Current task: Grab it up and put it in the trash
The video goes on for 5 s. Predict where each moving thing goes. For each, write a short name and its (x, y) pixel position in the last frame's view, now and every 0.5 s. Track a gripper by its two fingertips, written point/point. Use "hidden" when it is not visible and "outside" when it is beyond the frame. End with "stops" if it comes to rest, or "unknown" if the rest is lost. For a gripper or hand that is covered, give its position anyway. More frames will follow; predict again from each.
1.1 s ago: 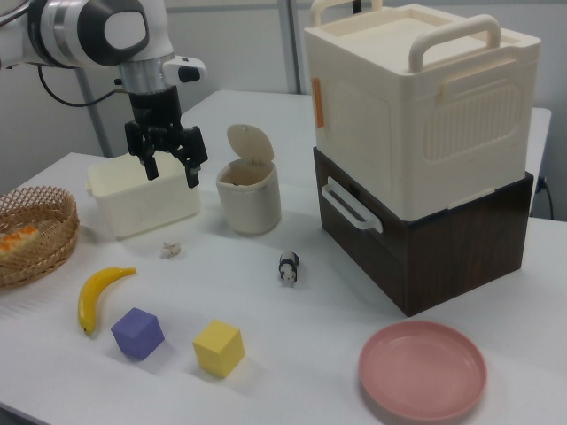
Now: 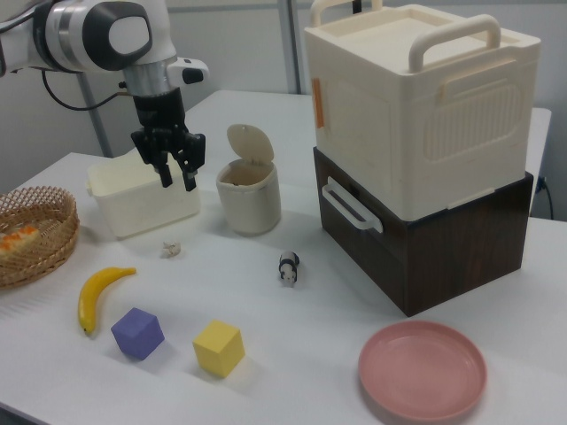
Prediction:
gripper: (191, 188)/(168, 185) (202, 155)/(195, 154) (229, 121)/(227, 121) (239, 105)/(238, 105) (250, 115)/(249, 115) (247, 104)/(245, 103) (225, 122)/(201, 114) (181, 178)/(146, 172) (176, 232)/(142, 229) (177, 248)/(147, 245) (180, 251)/(158, 251)

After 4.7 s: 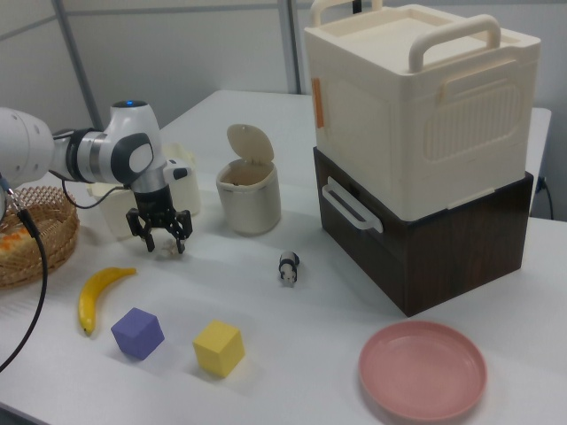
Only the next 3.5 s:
crumpled paper ball: (171, 250) (171, 236) (171, 222) (188, 200) (223, 169) (243, 151) hidden hidden
gripper: (179, 250)/(151, 249) (178, 247)/(161, 246) (173, 231)/(163, 231) (188, 183)/(178, 183) (236, 153)/(226, 152) (251, 152)/(240, 151) (255, 147)/(226, 144) (223, 154)/(189, 147)

